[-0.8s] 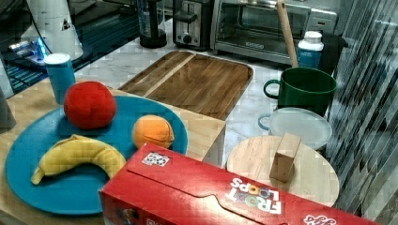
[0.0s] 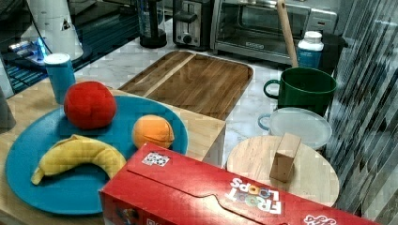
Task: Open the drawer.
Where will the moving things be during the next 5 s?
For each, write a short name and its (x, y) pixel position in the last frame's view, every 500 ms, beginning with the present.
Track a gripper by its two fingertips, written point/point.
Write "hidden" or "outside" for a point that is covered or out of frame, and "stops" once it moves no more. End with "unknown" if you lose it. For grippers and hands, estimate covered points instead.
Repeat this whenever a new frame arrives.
black robot gripper: outside outside (135, 58)/(162, 41) (139, 64)/(165, 48) (146, 76)/(170, 59) (152, 87)/(175, 71) (153, 96)/(176, 80) (146, 102)/(171, 87) (139, 109)/(166, 94) (142, 109)/(171, 95) (151, 107)/(179, 96)

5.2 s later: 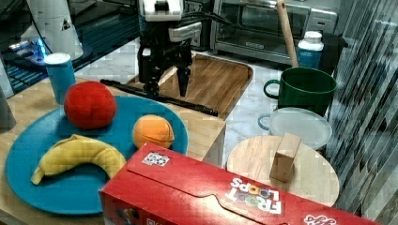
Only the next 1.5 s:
wooden drawer with black handle: (117, 143) (140, 119) (157, 103) (162, 98)
black robot gripper: (155, 106)/(183, 96) (178, 90)/(200, 83) (193, 78)/(212, 74) (195, 74)/(215, 71)

